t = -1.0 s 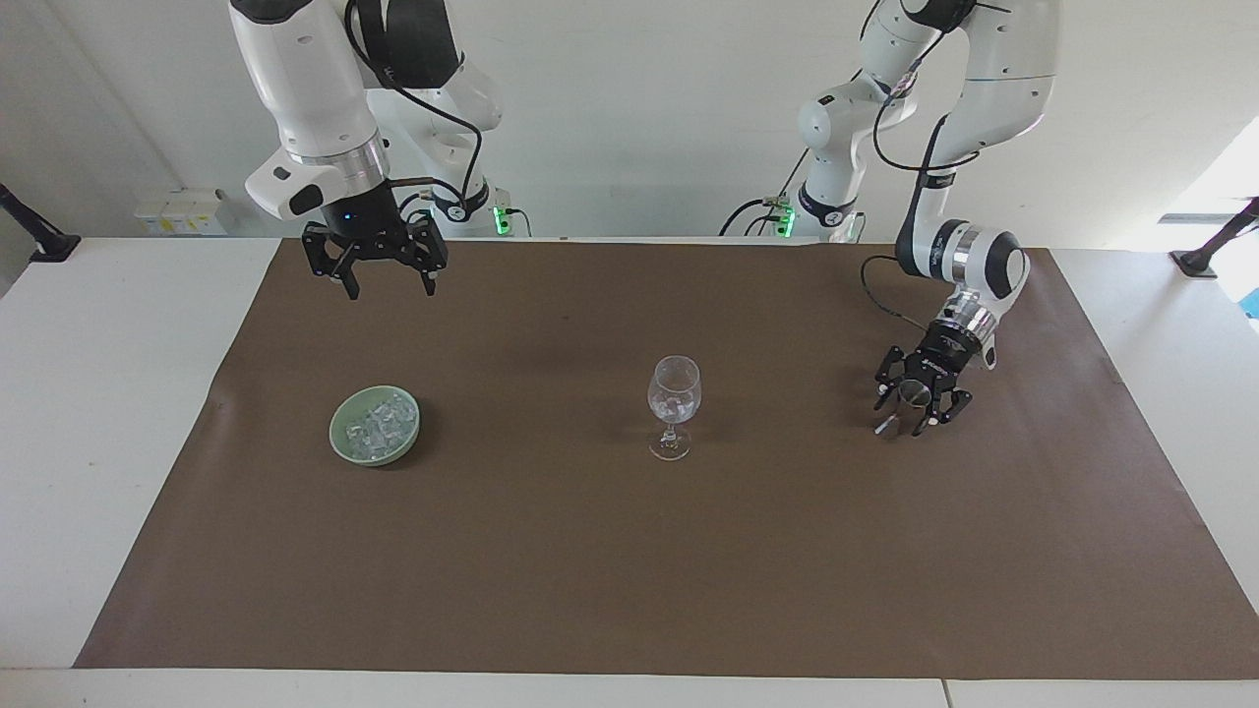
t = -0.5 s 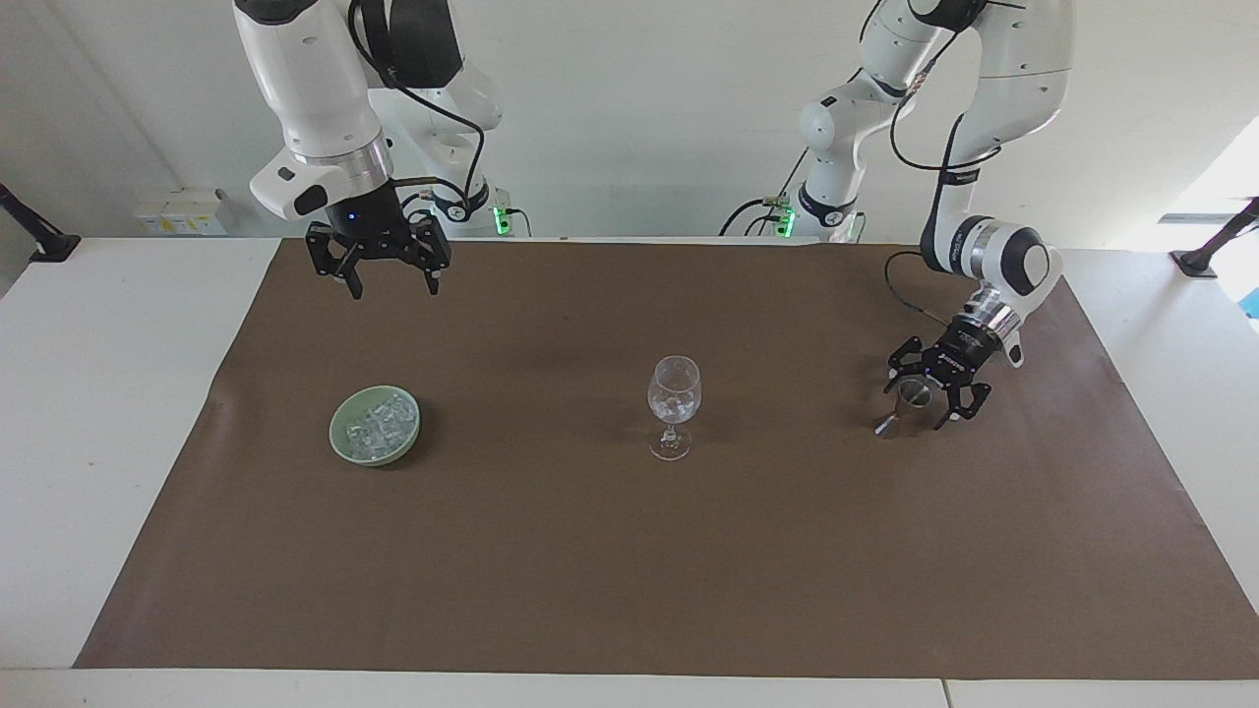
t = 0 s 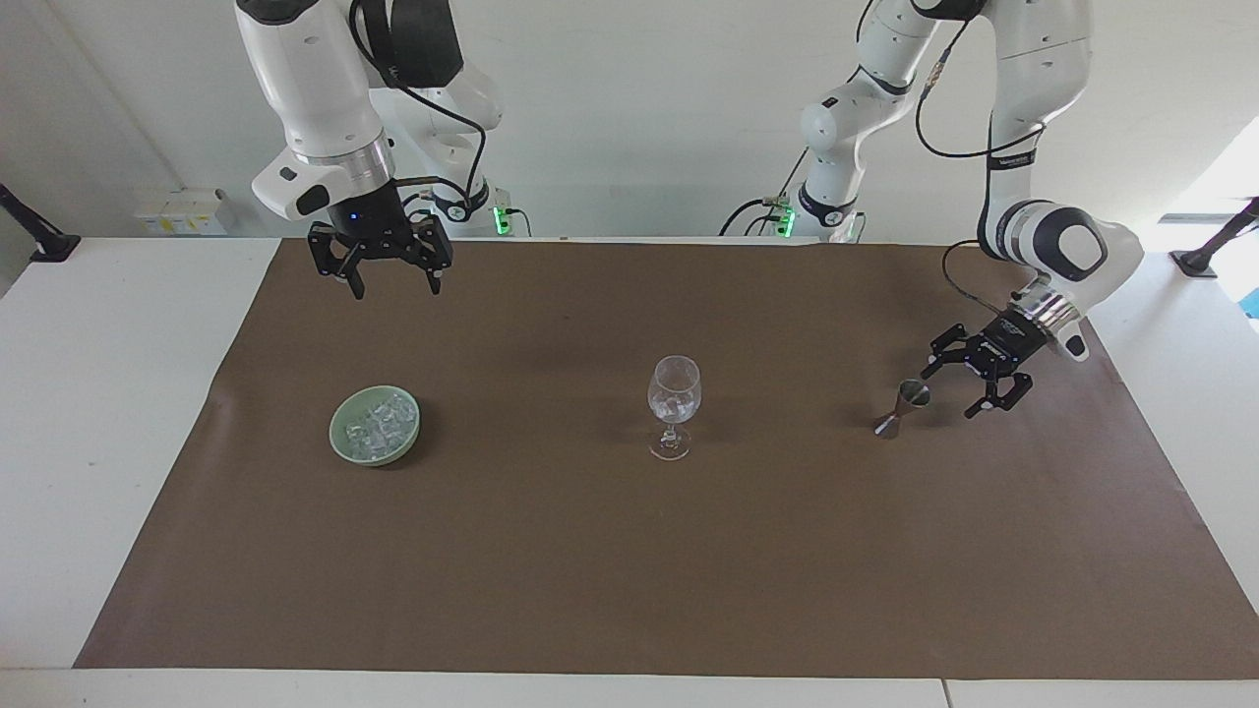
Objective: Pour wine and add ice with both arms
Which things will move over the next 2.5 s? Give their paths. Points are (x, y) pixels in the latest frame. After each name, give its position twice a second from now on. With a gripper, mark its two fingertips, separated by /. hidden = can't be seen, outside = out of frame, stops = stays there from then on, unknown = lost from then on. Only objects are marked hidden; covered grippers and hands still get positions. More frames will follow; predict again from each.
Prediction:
robot's left gripper: (967, 417)/(925, 382) (998, 397)/(966, 362) (1039, 382)/(1021, 348) (1047, 360)/(1048, 331) (1050, 325)/(1077, 305) (1037, 291)/(1087, 281)

